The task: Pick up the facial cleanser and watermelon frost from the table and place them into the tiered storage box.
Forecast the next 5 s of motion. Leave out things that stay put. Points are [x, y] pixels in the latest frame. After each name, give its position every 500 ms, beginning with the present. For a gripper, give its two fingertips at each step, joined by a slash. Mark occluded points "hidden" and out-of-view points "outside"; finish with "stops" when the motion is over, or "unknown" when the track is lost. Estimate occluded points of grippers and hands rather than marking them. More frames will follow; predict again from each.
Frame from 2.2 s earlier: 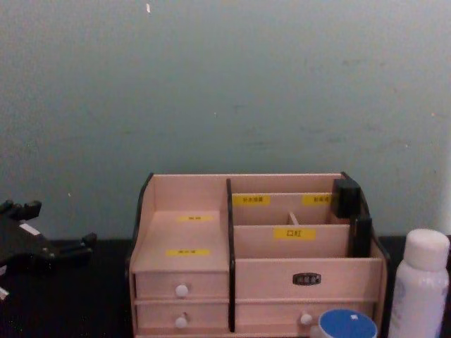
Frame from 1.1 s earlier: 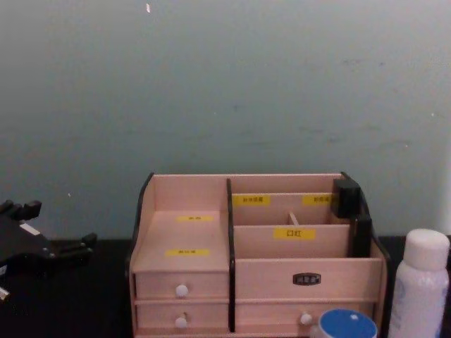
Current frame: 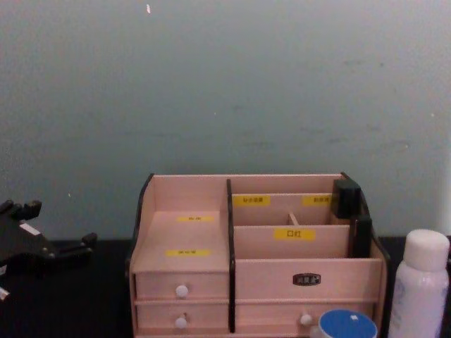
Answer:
white spray bottle: [419, 303] [419, 303] [419, 303] [419, 303] [419, 303] [419, 303] [419, 303] [421, 302] [422, 283] [409, 228] [369, 171]
right gripper: outside outside outside outside [400, 327]/[431, 292] [386, 319]/[419, 284] [388, 316]/[414, 288] [394, 313]/[410, 294] [395, 293]/[412, 275] [380, 236]/[399, 221] [338, 177]/[359, 167]

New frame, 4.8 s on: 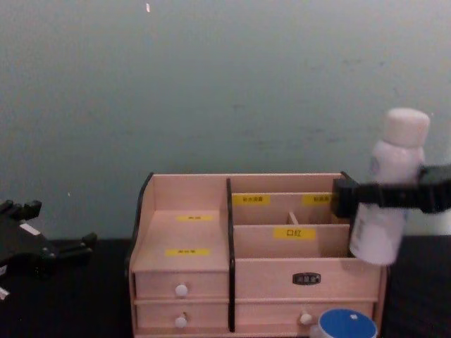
white spray bottle: [390, 187] [337, 147] [310, 150] [288, 154] [277, 160] [274, 172] [272, 190] [271, 197] [269, 198] [265, 201] [265, 201]
right gripper: [357, 194]/[377, 182] [311, 153]/[331, 144] [285, 155]/[305, 147] [264, 159]/[284, 151] [254, 164]/[273, 156] [251, 177]/[270, 168] [249, 195]/[268, 185] [247, 202]/[266, 192] [246, 203]/[268, 190] [241, 203]/[275, 182] [245, 193]/[281, 173]

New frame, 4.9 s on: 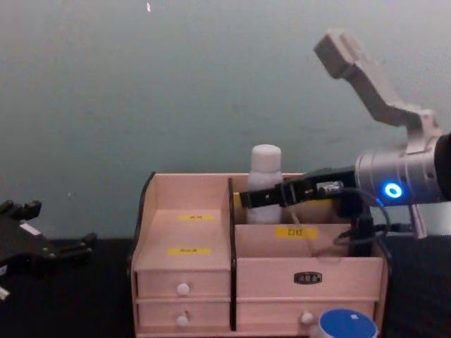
clear jar with blue lid: [346, 334] [346, 334] [346, 334] [346, 334] [346, 334] [346, 334] [346, 334] [346, 334] [348, 334] [351, 334] [347, 308]
right gripper: [242, 200]/[278, 179] [253, 166]/[293, 151] [308, 233]/[347, 210] [354, 301]/[392, 269] [346, 332]/[384, 297] [333, 337]/[371, 305] [322, 337]/[360, 307] [317, 337]/[355, 308] [320, 337]/[354, 309] [324, 337]/[354, 311] [322, 303]/[351, 276]

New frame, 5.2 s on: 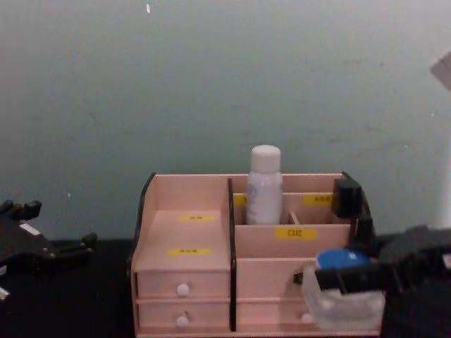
clear jar with blue lid: [343, 291] [294, 237] [252, 214] [220, 199] [202, 203] [197, 215] [197, 218] stops
right gripper: [319, 279]/[350, 252] [270, 224]/[300, 203] [228, 201]/[258, 183] [197, 184]/[228, 169] [178, 189]/[209, 175] [174, 202]/[205, 187] [174, 203]/[207, 187] [175, 198]/[212, 182] [175, 194]/[217, 177] [211, 198]/[252, 178] [291, 197]/[330, 175]

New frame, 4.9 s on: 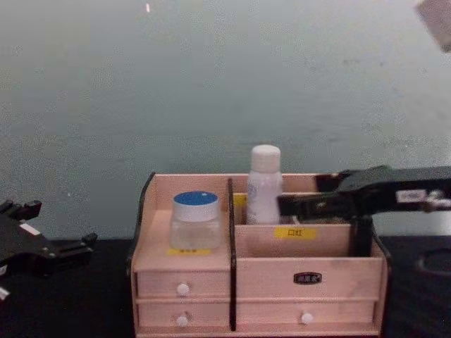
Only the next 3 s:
right gripper: [280, 206]/[318, 182] [350, 157]/[399, 143] [389, 165]/[445, 151] [384, 204]/[443, 187] [378, 220]/[436, 202] stops

